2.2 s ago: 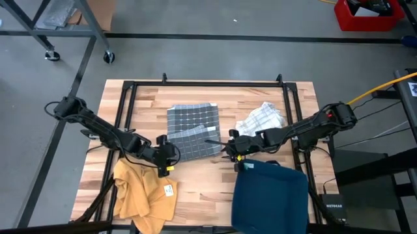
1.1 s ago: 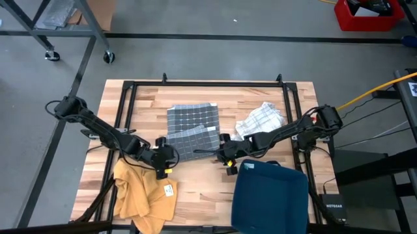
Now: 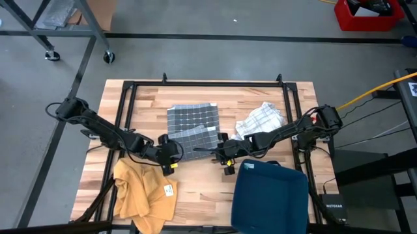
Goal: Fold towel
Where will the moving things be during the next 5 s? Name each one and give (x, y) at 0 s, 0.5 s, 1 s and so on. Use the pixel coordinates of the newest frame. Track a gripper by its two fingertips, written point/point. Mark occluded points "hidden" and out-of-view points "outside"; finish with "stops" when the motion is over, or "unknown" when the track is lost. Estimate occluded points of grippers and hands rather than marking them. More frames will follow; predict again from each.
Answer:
grey checked towel: (194, 132) (194, 132) (194, 132) (194, 132) (194, 132) (194, 133) (190, 144) (190, 132) (190, 143) (190, 154) (186, 151)
robot's left gripper: (180, 154)/(180, 159) (179, 156)/(179, 160) (178, 159)/(178, 163) (178, 157)/(178, 162) (177, 157)/(178, 162) (178, 159)/(178, 160) (177, 173)/(177, 173) (172, 151)/(172, 151) (174, 167)/(174, 168) (174, 165)/(174, 165) (168, 148)/(168, 148)
robot's right gripper: (212, 160)/(212, 154) (219, 157)/(218, 151) (219, 156)/(218, 150) (219, 156)/(218, 147) (218, 157)/(217, 148) (218, 156)/(218, 155) (219, 160)/(219, 160) (213, 139)/(213, 139) (219, 159)/(219, 159) (218, 153)/(218, 153) (211, 136)/(211, 135)

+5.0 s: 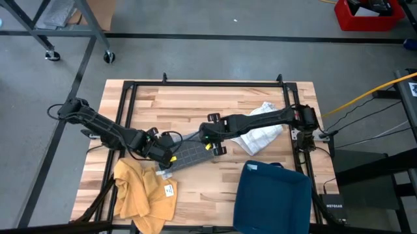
robot's left gripper: (168, 148)/(168, 148) (163, 138)/(167, 144) (164, 133)/(166, 139) (163, 129)/(165, 135) (161, 126)/(163, 133) (162, 128)/(165, 134) (159, 124)/(162, 130) (142, 115)/(144, 121) (146, 119)/(149, 124) (147, 118)/(150, 124) (146, 115)/(150, 120)
robot's right gripper: (211, 136)/(211, 135) (212, 131)/(212, 124) (224, 137)/(224, 131) (229, 136)/(229, 130) (231, 136)/(233, 131) (221, 137)/(225, 133) (219, 136)/(221, 131) (216, 113)/(219, 107) (217, 108)/(219, 102) (216, 107)/(219, 101) (210, 111)/(213, 105)

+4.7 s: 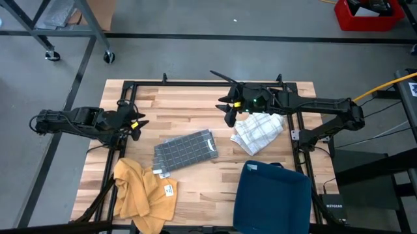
grey checked towel: (186, 151) (186, 151) (186, 151) (186, 151) (186, 151) (186, 151) (186, 151) (186, 145) (187, 135) stops
robot's left gripper: (147, 116)/(150, 121) (146, 115)/(150, 120) (147, 115)/(150, 120) (149, 123)/(152, 127) (157, 132)/(161, 135) (174, 136)/(177, 141) (189, 140)/(191, 145) (192, 131)/(195, 135) (194, 112)/(199, 116) (198, 109)/(201, 113) (197, 109)/(201, 114)
robot's right gripper: (216, 106)/(219, 101) (208, 117)/(210, 111) (227, 120)/(230, 115) (218, 133)/(221, 130) (216, 136)/(220, 136) (213, 141)/(217, 140) stops

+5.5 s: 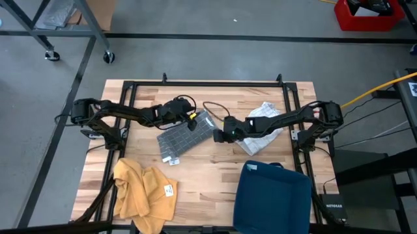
grey checked towel: (187, 135) (187, 135) (187, 135) (187, 135) (187, 135) (187, 135) (187, 135) (188, 137) (189, 139) (193, 138) (198, 134)
robot's left gripper: (197, 108)/(200, 112) (184, 115)/(186, 119) (171, 120)/(174, 125) (170, 120)/(173, 124) (168, 122)/(171, 126) (168, 126)/(171, 130) (169, 128)/(172, 132) (171, 132)/(173, 137) (173, 136)/(176, 140) (174, 138)/(176, 141) (178, 138)/(178, 139)
robot's right gripper: (214, 139)/(219, 139) (209, 141)/(213, 141) (213, 137)/(217, 138) (210, 135)/(215, 137) (208, 135)/(212, 137) (209, 136)/(213, 138) (211, 135)/(214, 137) (210, 134)/(213, 136) (210, 134)/(214, 137) (202, 132)/(206, 134) (202, 131)/(202, 131)

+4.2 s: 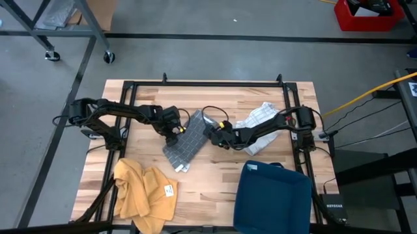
grey checked towel: (190, 140) (195, 136) (200, 132) (206, 129) (221, 129) (241, 129) (253, 128) (259, 129) stops
robot's left gripper: (174, 137)/(176, 141) (175, 139)/(176, 140) (183, 137)/(183, 137) (199, 128)/(199, 128) (212, 126)/(212, 126) (235, 128)/(235, 128) (244, 130)/(244, 130) (249, 124)/(249, 124) (246, 127)/(246, 128) (245, 124)/(246, 130) (241, 113)/(242, 118)
robot's right gripper: (207, 133)/(210, 135) (203, 132)/(203, 132) (203, 129)/(204, 130) (219, 122)/(220, 122) (237, 127)/(237, 127) (256, 127)/(256, 128) (271, 125)/(271, 125) (276, 126)/(277, 126) (276, 126)/(277, 126) (273, 125)/(281, 127) (271, 125)/(283, 128)

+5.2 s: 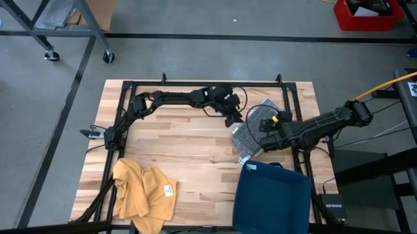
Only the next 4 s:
grey checked towel: (260, 129) (260, 129) (260, 129) (259, 129) (256, 128) (238, 118) (222, 112) (218, 112) (217, 113)
white checked towel: hidden hidden (259, 128) (259, 128) (256, 128) (239, 120) (223, 115) (219, 115) (217, 117)
robot's left gripper: (242, 117)/(243, 122) (248, 138)/(245, 144) (245, 148)/(243, 153) (249, 141)/(249, 142) (244, 140)/(244, 140) (224, 122)/(223, 122) (202, 116)/(202, 117) (202, 120)/(202, 120) (200, 123)/(200, 123)
robot's right gripper: (270, 120)/(283, 122) (257, 125)/(269, 123) (256, 135)/(267, 131) (264, 131)/(265, 130) (261, 124)/(262, 124) (253, 125)/(254, 125) (240, 113)/(241, 113) (230, 107)/(230, 107) (236, 116)/(236, 116)

